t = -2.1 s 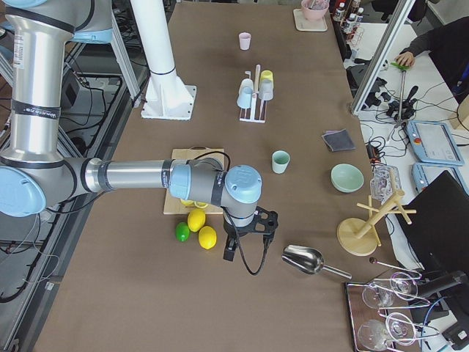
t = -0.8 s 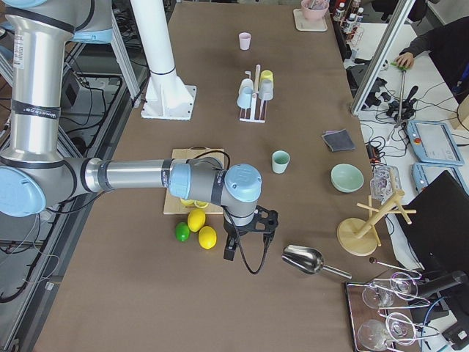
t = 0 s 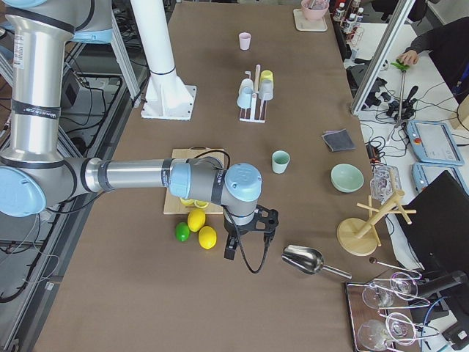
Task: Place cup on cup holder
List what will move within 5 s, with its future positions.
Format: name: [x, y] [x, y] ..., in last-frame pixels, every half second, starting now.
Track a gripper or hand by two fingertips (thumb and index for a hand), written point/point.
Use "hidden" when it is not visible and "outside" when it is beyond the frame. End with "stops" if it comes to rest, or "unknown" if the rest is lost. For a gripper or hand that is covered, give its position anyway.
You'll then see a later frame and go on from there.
person's hand: [415, 62]/[407, 65] [444, 47]/[437, 52] outside outside outside outside outside outside outside outside outside
robot's left gripper: outside/[257, 0] outside/[257, 0] outside/[257, 0] outside outside/[266, 5] [270, 5]/[265, 14] [266, 10]/[260, 19] [265, 21]/[258, 29] [263, 30]/[256, 36] [258, 35]/[250, 41] [256, 33]/[249, 39]
robot's right gripper: [239, 228]/[232, 254] [243, 223]/[237, 249] [248, 195]/[243, 219] [252, 168]/[248, 189] [260, 145]/[257, 165] [269, 138]/[269, 156] [282, 138]/[285, 155] [295, 134]/[302, 150] [300, 136]/[311, 150] [298, 144]/[312, 156] [288, 149]/[302, 160]

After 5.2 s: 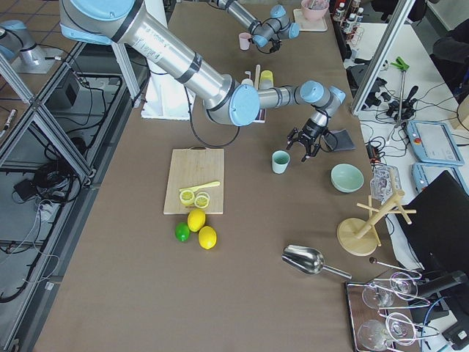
mint green cup: [281, 161] [281, 161] [281, 161] [281, 161] [281, 161] [282, 160] [285, 156] [293, 144] [302, 130] [309, 117] [311, 107]
pink cup: [245, 41] [245, 41] [245, 41] [245, 41] [244, 41] [246, 39] [251, 36] [255, 39] [259, 45] [261, 50] [255, 48]
robot's left gripper: [255, 34]/[248, 40] [253, 36]/[246, 41] [250, 36]/[243, 41] [248, 35]/[242, 41] [247, 35]/[241, 41] [246, 35]/[241, 40] [252, 31]/[247, 35] [261, 39]/[257, 42] [267, 45]/[261, 48] [261, 49]/[254, 51] [255, 45]/[245, 46]
robot's right gripper: [287, 150]/[301, 161] [284, 154]/[298, 164] [279, 155]/[293, 166] [275, 156]/[289, 168] [271, 159]/[285, 171] [270, 161]/[284, 172] [275, 160]/[285, 168] [289, 140]/[300, 149] [298, 125]/[310, 133] [306, 117]/[317, 124] [309, 103]/[319, 111]

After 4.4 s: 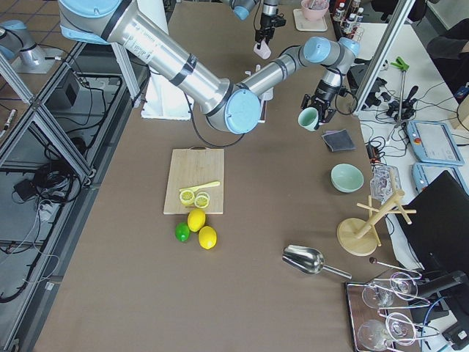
mint green cup: [309, 119] [310, 109] [312, 100] [307, 91] [297, 84] [287, 77] hidden hidden hidden hidden hidden
pink cup: [262, 50] [256, 49] [250, 47] [247, 48] [245, 50] [243, 52] [245, 55] [248, 59] [251, 63] [251, 65] [250, 67]
robot's left gripper: [263, 48]/[256, 50] [255, 46]/[247, 47] [252, 45]/[242, 47] [251, 42]/[242, 47] [247, 44]/[239, 48] [245, 50]/[237, 55] [248, 55]/[241, 59] [252, 58]/[245, 63] [252, 61]/[246, 65] stops
robot's right gripper: [305, 119]/[316, 127] [308, 106]/[318, 114] [314, 90]/[324, 99] [316, 68]/[326, 79] [300, 63]/[309, 74] [283, 71]/[291, 81] [275, 75]/[284, 85] [271, 78]/[279, 87] [269, 81]/[278, 90] [269, 80]/[279, 91] [272, 77]/[284, 91]

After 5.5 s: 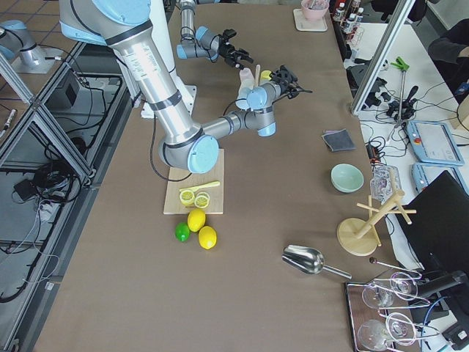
person's hand: [464, 51]/[458, 56] [464, 49]/[458, 55] [465, 48]/[459, 54] [464, 47]/[459, 54] [464, 45]/[458, 53] [464, 44]/[458, 53] [458, 51]/[455, 59] [453, 57]/[452, 65] [447, 64]/[448, 70] [443, 70]/[440, 74] [443, 70]/[440, 74]
robot's left gripper: [252, 62]/[244, 68] [257, 57]/[249, 63] [267, 47]/[257, 54] [278, 41]/[270, 50] [278, 22]/[274, 29] [268, 1]/[270, 8] outside/[265, 0] outside/[258, 1] outside/[253, 3] outside/[248, 4] outside/[245, 4]
robot's right gripper: [289, 72]/[301, 86] [304, 78]/[316, 92] [306, 93]/[316, 108] [299, 117]/[305, 131] [288, 149]/[296, 162] [280, 181]/[289, 199] [277, 214]/[279, 240] [263, 232]/[262, 259] stops

